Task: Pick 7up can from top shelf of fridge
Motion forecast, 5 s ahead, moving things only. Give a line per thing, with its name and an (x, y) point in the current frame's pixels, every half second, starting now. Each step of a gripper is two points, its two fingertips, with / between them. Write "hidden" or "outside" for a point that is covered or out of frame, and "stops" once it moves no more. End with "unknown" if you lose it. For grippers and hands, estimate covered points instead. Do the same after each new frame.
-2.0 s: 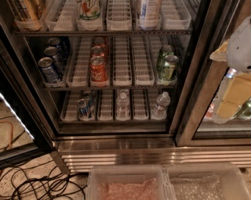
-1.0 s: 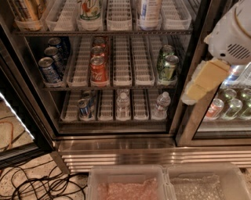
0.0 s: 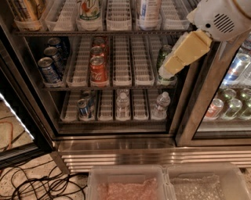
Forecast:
robot gripper with yellow fingers: (164, 75)/(163, 71) (138, 73)/(137, 68) (121, 72)/(121, 68) (105, 70)/(106, 66) (86, 57)/(88, 54) (73, 46)/(75, 42) (70, 42)/(72, 39) (61, 41)/(64, 38) (63, 36)/(67, 33) (70, 28)/(76, 26) (77, 21)/(85, 18)

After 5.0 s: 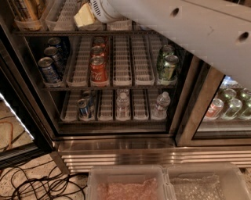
white 7up can: (89, 10) (89, 10) (89, 10) (89, 10) (89, 10) (89, 10) (89, 10) (91, 9) (91, 9) (91, 9) (90, 3)
robot gripper with yellow fingers: (77, 21)/(85, 18) (77, 15)/(94, 11) (76, 11)/(98, 8) (75, 9)/(100, 6) (75, 9)/(101, 6) (74, 10)/(102, 7) (74, 10)/(102, 7) (78, 7)/(101, 5) (79, 8)/(101, 5) (79, 8)/(100, 5) (79, 4)/(100, 1)

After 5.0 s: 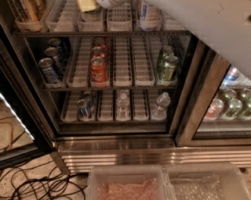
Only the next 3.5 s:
white 7up can: (90, 3) (90, 2) (99, 1) (112, 1) (126, 2) (123, 13) (115, 50) (104, 89)
robot gripper with yellow fingers: (79, 4)/(100, 1) (79, 2)/(99, 0) outside outside outside outside (103, 51)/(124, 45) (93, 89)/(114, 83)

